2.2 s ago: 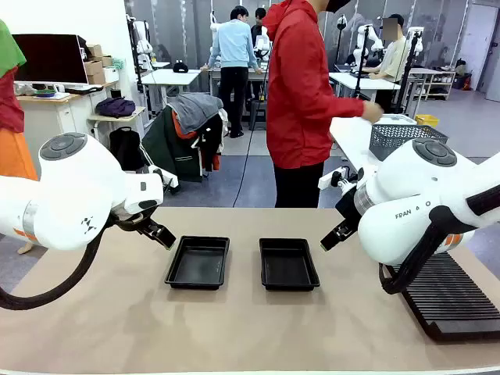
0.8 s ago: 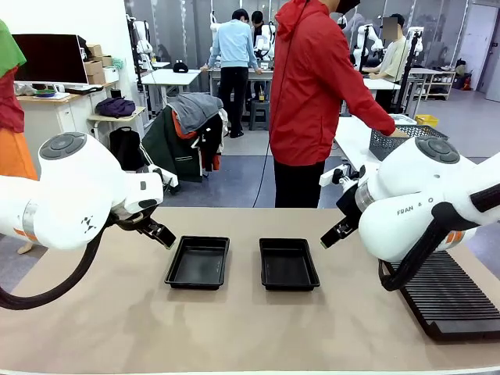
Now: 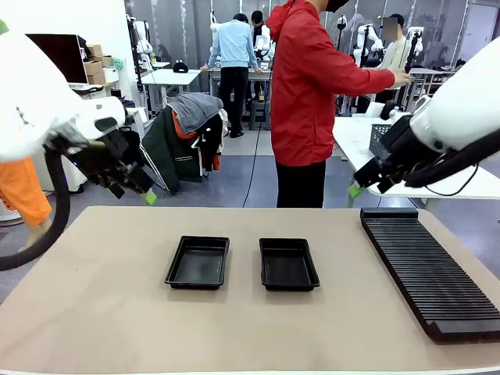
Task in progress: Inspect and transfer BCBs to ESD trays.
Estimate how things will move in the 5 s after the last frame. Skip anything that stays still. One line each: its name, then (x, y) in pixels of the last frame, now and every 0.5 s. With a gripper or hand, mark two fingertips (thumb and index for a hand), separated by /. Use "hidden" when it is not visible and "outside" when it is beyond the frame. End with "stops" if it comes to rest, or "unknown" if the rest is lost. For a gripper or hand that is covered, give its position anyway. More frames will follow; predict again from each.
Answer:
green circuit board: (403, 77) (396, 76) (398, 81) (398, 87) (396, 86) (396, 85) (396, 87) (398, 86) (399, 84) stops
hand on the left: (408, 75)/(412, 80) (401, 73)/(405, 78) (393, 83)/(396, 87) (390, 88)/(392, 92) (396, 85)/(398, 89) (397, 84)/(399, 88) (396, 86)/(399, 90) (396, 86)/(401, 93) (400, 83)/(403, 90) (397, 88)/(401, 91) (397, 86)/(400, 89)
hand on the right: outside (385, 72)/(391, 72) (388, 79)/(399, 75) (389, 84)/(400, 82) (386, 81)/(391, 82) (384, 80)/(389, 81) (383, 80)/(388, 82) (383, 80)/(388, 83) outside outside outside
robot's left gripper: (150, 200)/(121, 194) (128, 175)/(99, 177) (104, 163)/(74, 169) (91, 147)/(57, 154) (85, 139)/(50, 147) (85, 139)/(50, 147) (76, 138)/(36, 150) (67, 111)/(23, 125) (71, 103)/(27, 114) (63, 99)/(17, 109) (59, 94)/(12, 104)
robot's right gripper: (381, 189)/(354, 191) (412, 182)/(385, 175) (444, 170)/(416, 157) (482, 147)/(451, 131) (498, 139)/(466, 118) (498, 139)/(466, 118) (497, 133)/(464, 112) stops

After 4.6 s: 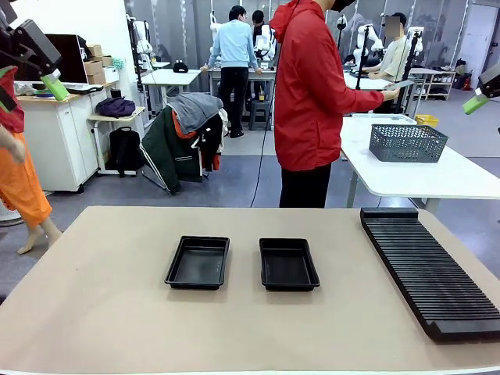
green circuit board: (400, 85) (401, 82) (378, 86) (356, 94) (352, 132) (414, 200) (425, 243) (426, 254) stops
hand on the left: (396, 89)/(400, 91) (397, 85)/(400, 88) (377, 89)/(380, 94) (356, 95)/(358, 105) (326, 118)/(325, 134) (287, 163)/(292, 170) (275, 174)/(282, 179) (271, 174)/(278, 180) (265, 176)/(272, 181) (256, 184)/(262, 189) (268, 189)/(273, 194)
hand on the right: outside outside outside (359, 88)/(363, 92) (356, 122)/(360, 128) (416, 187)/(422, 192) (428, 230)/(433, 235) (429, 242)/(436, 248) (427, 231)/(435, 238) (389, 170)/(392, 175) (350, 167)/(349, 172)
robot's right gripper: (498, 133)/(465, 112) (498, 133)/(465, 112) (498, 133)/(465, 112) (498, 133)/(465, 112) outside/(473, 109) outside/(476, 105) stops

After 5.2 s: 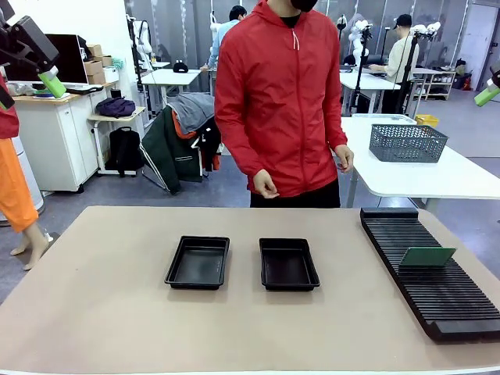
hand on the left: (274, 190)/(279, 195) (300, 184)/(300, 190) (325, 165)/(325, 171) (371, 126)/(371, 132) (413, 107)/(415, 112) (406, 132)/(410, 137) (401, 138)/(405, 143) (418, 130)/(423, 134) (418, 83)/(420, 88) (416, 79)/(421, 85) (414, 76)/(422, 81)
robot's right gripper: outside/(476, 105) outside/(475, 105) (498, 128)/(471, 126) (479, 151)/(472, 166) (454, 184)/(462, 207) (442, 206)/(456, 233) (435, 220)/(448, 248) (430, 232)/(442, 259) (424, 237)/(435, 264) stops

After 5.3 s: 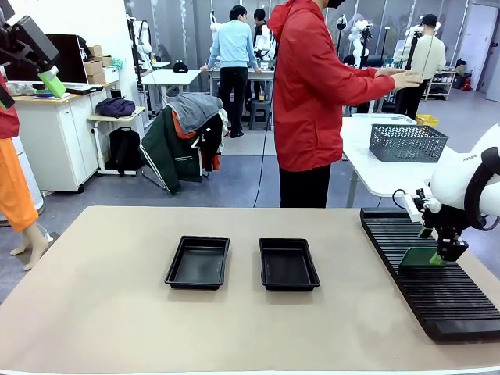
green circuit board: (427, 257) (427, 257) (427, 257) (428, 256) (433, 249) (455, 219) (476, 189) (494, 165) (495, 165) (495, 165) (473, 171)
green circuit board: (405, 76) (401, 85) (398, 86) (398, 85) (397, 83) (396, 83) (396, 82) (395, 83) (396, 86) (395, 89) (396, 90)
hand on the left: (413, 73)/(422, 79) (386, 90)/(387, 95) (389, 88)/(391, 92) (393, 86)/(395, 90) (397, 83)/(399, 87) (397, 83)/(400, 87) (398, 82)/(400, 86) (398, 81)/(401, 86) (398, 83)/(401, 88) (395, 86)/(398, 92) (393, 88)/(397, 96)
hand on the right: (393, 75)/(405, 72) (390, 86)/(406, 77) (388, 84)/(404, 77) (387, 81)/(397, 78) (387, 80)/(391, 78) (386, 80)/(390, 79) (385, 80)/(390, 79) (384, 80)/(389, 80) (384, 81)/(389, 81) stops
robot's right gripper: (423, 239)/(433, 261) (424, 245)/(430, 260) (425, 252)/(429, 258) (428, 257)/(428, 257) (434, 251)/(434, 251) (464, 214)/(464, 214) (491, 180)/(492, 181) outside stops

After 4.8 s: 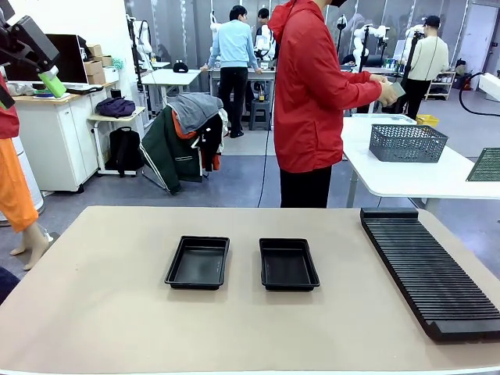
green circuit board: (495, 165) (441, 181) (386, 197) (331, 213) (275, 222) (230, 227) (206, 236) (194, 248) (190, 256) (192, 261) (194, 262)
hand on the left: (392, 87)/(396, 96) (395, 88)/(398, 95) (397, 89)/(400, 93) (399, 89)/(402, 92) outside outside (386, 88)/(388, 92) (382, 92)/(385, 95) (375, 96)/(379, 99) (352, 114)/(354, 118) (330, 134)/(330, 140)
hand on the right: (383, 81)/(388, 82) (377, 84)/(383, 84) (372, 86)/(377, 87) (366, 88)/(371, 89) outside outside outside outside outside outside outside
robot's right gripper: outside (473, 170)/(473, 171) (400, 197)/(400, 197) (327, 212)/(326, 212) (274, 221)/(273, 220) (231, 226)/(231, 226) (206, 235)/(206, 235) (197, 245)/(197, 244) (194, 252)/(193, 252) (196, 256)/(196, 255) (196, 256)/(196, 255)

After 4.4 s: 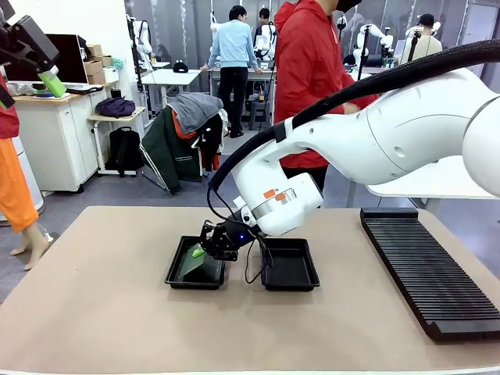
green circuit board: (192, 261) (193, 262) (194, 263) (198, 263) (211, 263) (201, 269) stops
hand on the left: (357, 109)/(359, 114) (334, 130)/(335, 136) (311, 151)/(310, 157) (293, 168)/(291, 174) (310, 176)/(309, 183) (370, 141)/(366, 146) outside (403, 136)/(408, 141) (404, 136)/(408, 141) (410, 134)/(415, 139) outside
robot's right gripper: (196, 255)/(196, 254) (196, 256)/(195, 256) (198, 258)/(194, 254) (207, 261)/(191, 246) (225, 255)/(195, 240) (241, 225)/(206, 221) (238, 223)/(202, 221) (237, 223)/(202, 220) (237, 223)/(201, 220) (237, 223)/(201, 220) (236, 216)/(201, 211)

